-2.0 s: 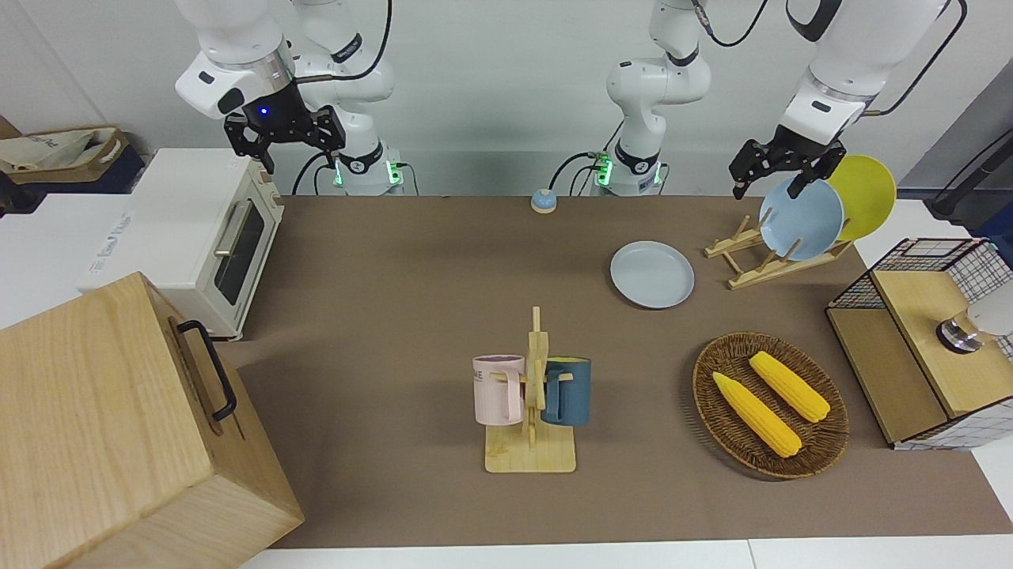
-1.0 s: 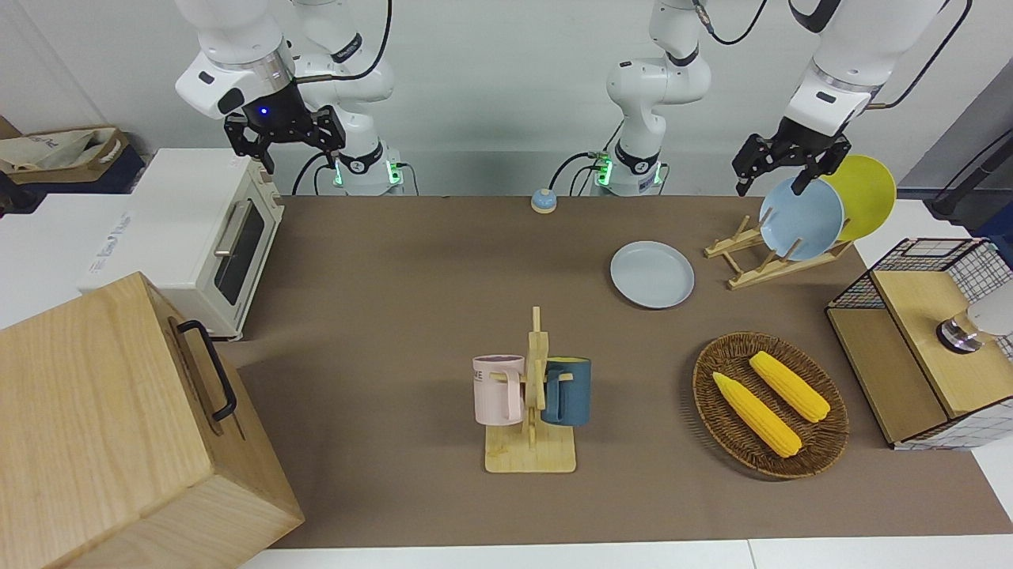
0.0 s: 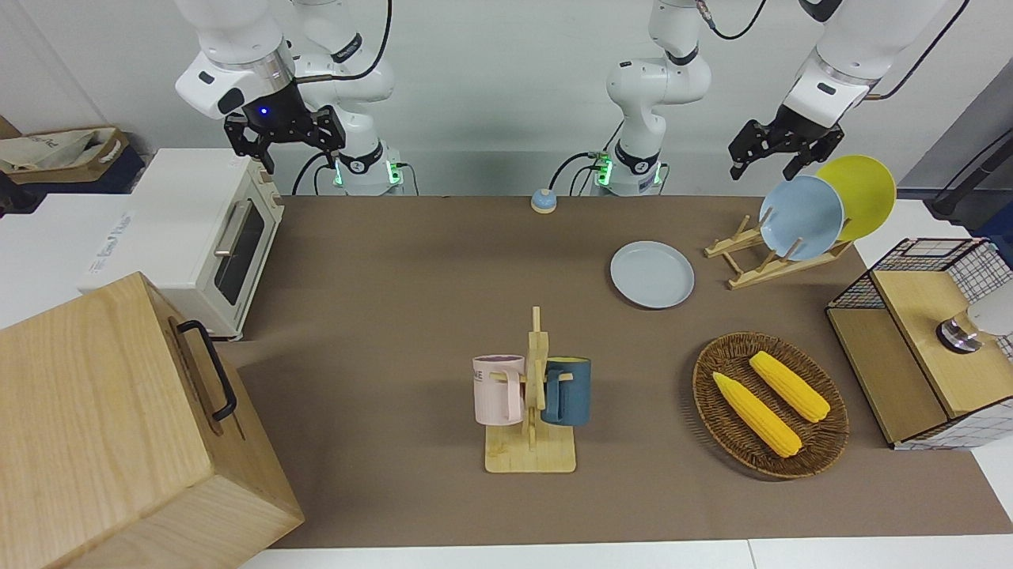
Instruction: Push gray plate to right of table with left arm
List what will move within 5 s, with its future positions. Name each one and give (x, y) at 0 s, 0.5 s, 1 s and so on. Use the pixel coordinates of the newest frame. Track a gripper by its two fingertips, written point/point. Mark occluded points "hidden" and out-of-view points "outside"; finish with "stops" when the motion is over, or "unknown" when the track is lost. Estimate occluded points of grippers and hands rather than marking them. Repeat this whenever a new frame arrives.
robot's left gripper: (734, 173)/(783, 173) (728, 175)/(775, 175) (711, 202)/(755, 201) (698, 226)/(737, 224) (690, 243)/(727, 240) (690, 255)/(726, 253) (685, 263)/(721, 260) (677, 264)/(713, 263) (675, 266)/(711, 265) (682, 269)/(695, 269) (689, 269)/(689, 269)

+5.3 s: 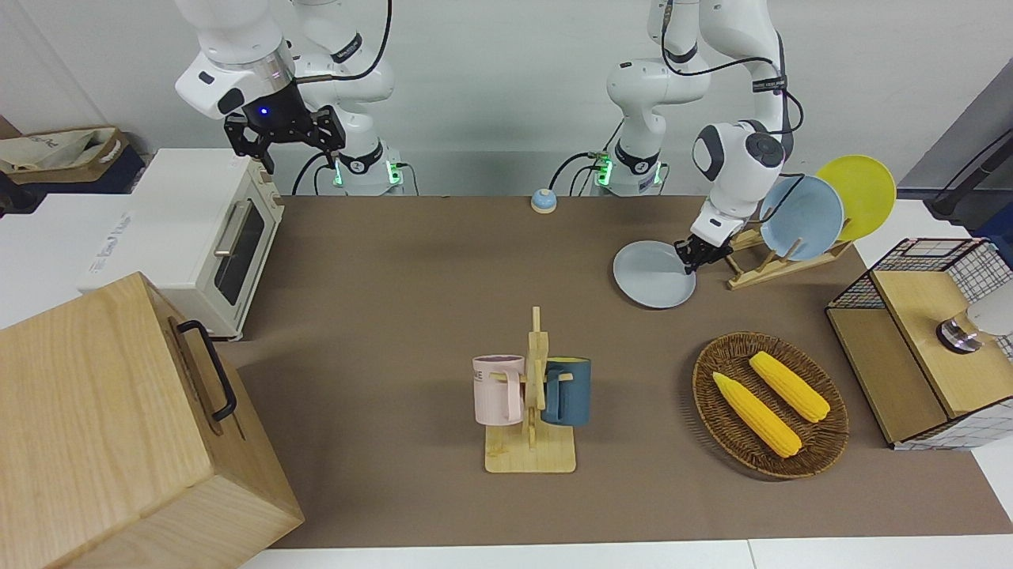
gray plate: (654, 273) (642, 273) (621, 274) (593, 277) (559, 280) (524, 284) (500, 284) (474, 286) (456, 286) (446, 284) (445, 284)
robot's left gripper: (689, 269)/(689, 269) (681, 270)/(681, 270) (653, 272)/(653, 272) (629, 273)/(629, 273) (595, 277)/(595, 277) (559, 278)/(559, 278) (536, 278)/(536, 278) (509, 277)/(510, 277) (493, 277)/(493, 277) (484, 276)/(484, 276) (475, 279)/(494, 275)

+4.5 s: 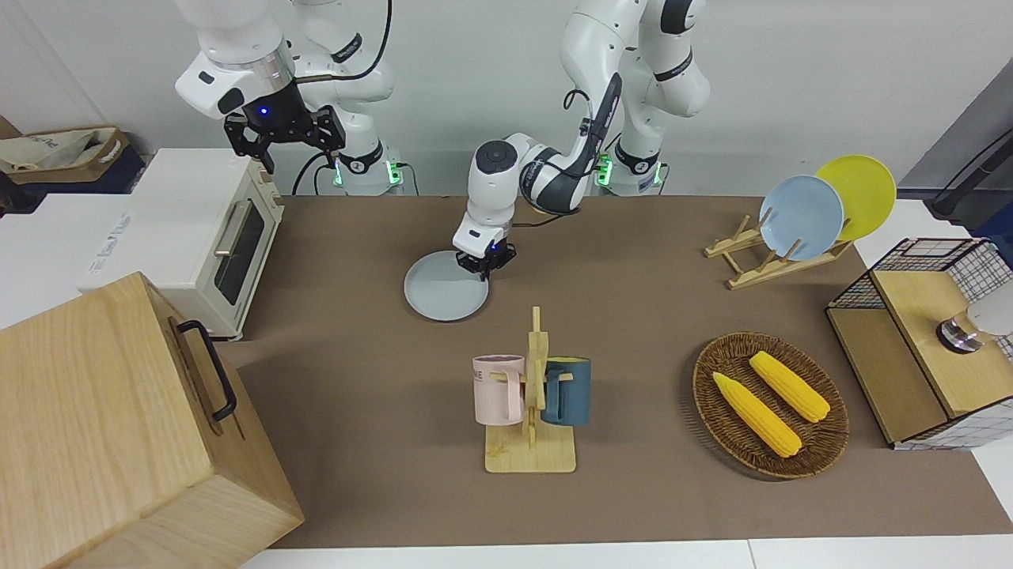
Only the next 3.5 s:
robot's left gripper: (484, 276)/(484, 276) (476, 278)/(493, 275) (467, 277)/(504, 270) (492, 268)/(531, 264) (539, 254)/(580, 251) (608, 243)/(651, 244) (703, 230)/(747, 235) (757, 212)/(808, 218)

